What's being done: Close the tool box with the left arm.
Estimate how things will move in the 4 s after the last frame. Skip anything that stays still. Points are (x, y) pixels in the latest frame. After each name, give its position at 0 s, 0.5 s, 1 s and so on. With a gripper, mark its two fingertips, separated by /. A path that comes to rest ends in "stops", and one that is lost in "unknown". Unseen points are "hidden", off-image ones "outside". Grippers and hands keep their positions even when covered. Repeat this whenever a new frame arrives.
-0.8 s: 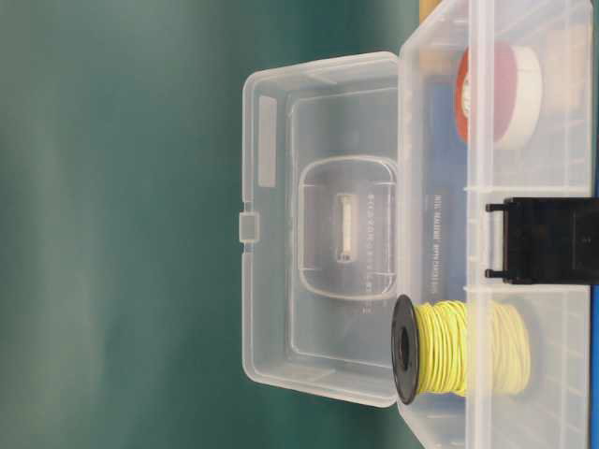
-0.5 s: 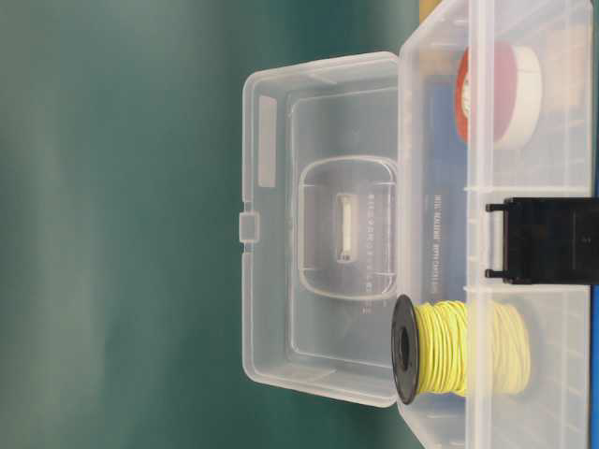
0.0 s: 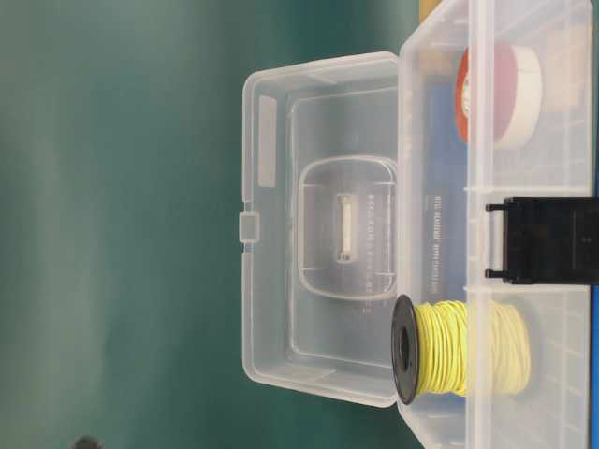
translucent plastic tool box lid: (321, 229) (321, 229) (321, 229) (319, 230) (303, 229) (322, 227) (370, 224) (398, 224) (398, 224)
black robot gripper: outside outside (262, 276)/(257, 271) (272, 279)/(268, 273) (232, 282)/(227, 275) (221, 314)/(218, 297) (217, 371)/(219, 335) outside outside

